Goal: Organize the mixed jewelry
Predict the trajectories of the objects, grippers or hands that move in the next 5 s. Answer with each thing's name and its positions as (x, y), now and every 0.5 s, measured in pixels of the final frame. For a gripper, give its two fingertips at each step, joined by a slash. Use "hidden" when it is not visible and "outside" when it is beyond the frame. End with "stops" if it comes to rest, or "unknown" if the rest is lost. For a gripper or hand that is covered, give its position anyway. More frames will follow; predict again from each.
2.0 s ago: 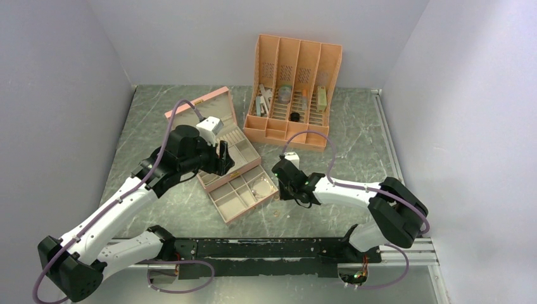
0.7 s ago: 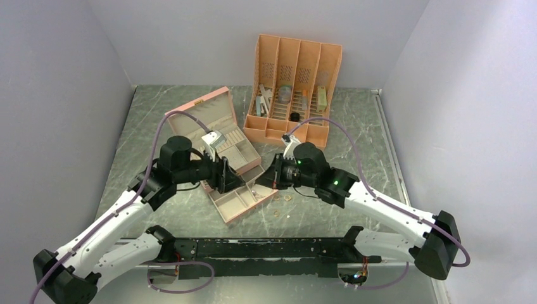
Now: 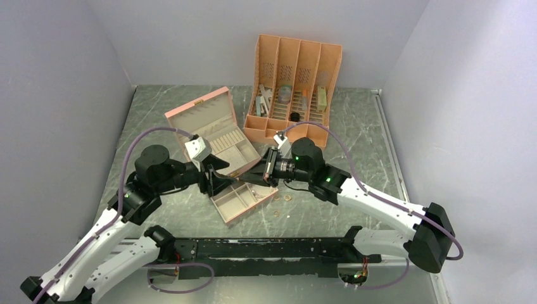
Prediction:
robot's left gripper: (229, 165)/(236, 180) (232, 169)/(236, 181) (233, 173)/(235, 179) (234, 175)/(235, 178) (234, 176)/(235, 179) (235, 177)/(235, 180) (238, 171)/(239, 173) (232, 159)/(235, 160) (230, 161)/(232, 162) (230, 165)/(232, 166) (227, 166)/(229, 167)
robot's right gripper: (240, 177)/(240, 177) (236, 174)/(236, 174) (234, 174)/(234, 174) (234, 175)/(234, 175) (235, 176)/(235, 176) (239, 177)/(240, 180) (255, 175)/(257, 178) (267, 178)/(271, 180) stops

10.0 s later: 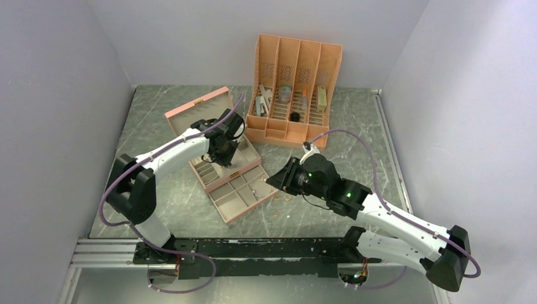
robot's left gripper: (224, 165)/(226, 167) (224, 164)/(226, 165) (223, 163)/(226, 164) (221, 162)/(224, 163) (221, 163)/(223, 164) (218, 158)/(222, 160) (213, 158)/(221, 162) stops
robot's right gripper: (267, 180)/(271, 182) (267, 180)/(271, 182) (267, 180)/(271, 182) (266, 182)/(270, 183) (266, 182)/(270, 183) (265, 183)/(269, 184) (271, 183)/(276, 183) (290, 190)/(297, 190) (293, 197)/(299, 197) (289, 196)/(294, 197) (290, 196)/(292, 196)

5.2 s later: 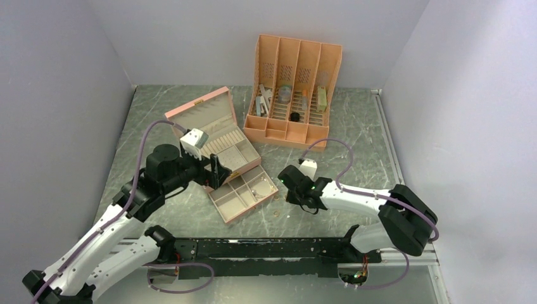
robot's left gripper: (211, 161)/(231, 171) (224, 174)/(239, 182) (236, 183)/(248, 188) (242, 191)/(249, 190) (246, 191)/(248, 190) (247, 191)/(247, 191) (245, 190)/(245, 190) (248, 189)/(248, 189) (247, 194)/(247, 194) stops
robot's right gripper: (291, 196)/(291, 196) (291, 193)/(291, 193) (274, 183)/(274, 183) (258, 187)/(258, 187) (251, 187)/(251, 187) (251, 188)/(251, 188) (254, 186)/(259, 185) (251, 192)/(256, 189) (250, 196)/(252, 191) stops

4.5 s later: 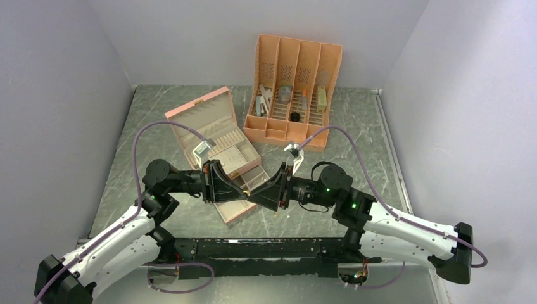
robot's left gripper: (246, 196)/(246, 196) (246, 196)/(246, 196) (246, 196)/(246, 196) (246, 189)/(245, 198) (224, 167)/(233, 180) (202, 161)/(217, 173) (199, 163)/(215, 172) (195, 162)/(212, 171) stops
robot's right gripper: (248, 197)/(250, 192) (248, 196)/(249, 193) (248, 195)/(248, 194) (250, 191)/(250, 191) (243, 167)/(243, 167) (227, 150)/(227, 150) (219, 141)/(219, 141) (222, 143)/(222, 143) (220, 143)/(220, 143) stops

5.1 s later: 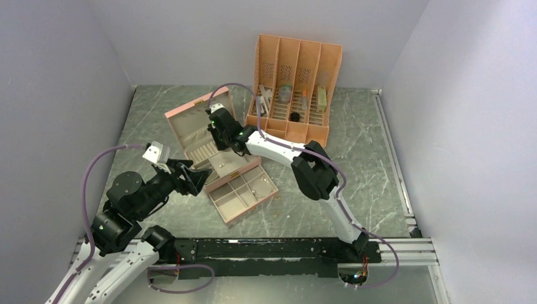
robot's left gripper: (193, 161)/(210, 168) (192, 161)/(210, 168) (192, 160)/(210, 168) (192, 160)/(210, 168) (193, 160)/(211, 168) (193, 160)/(211, 168) (193, 160)/(211, 168) (194, 161)/(211, 168) (204, 168)/(219, 175) (221, 187)/(230, 190) (231, 192)/(234, 191)
robot's right gripper: (217, 144)/(219, 143) (223, 139)/(229, 137) (255, 163)/(262, 160) (280, 196)/(287, 193) (279, 207)/(285, 205) (276, 212)/(281, 209) (274, 211)/(277, 210) (273, 216)/(273, 216) (262, 209)/(262, 209) (246, 193)/(246, 193) (239, 188)/(239, 188)

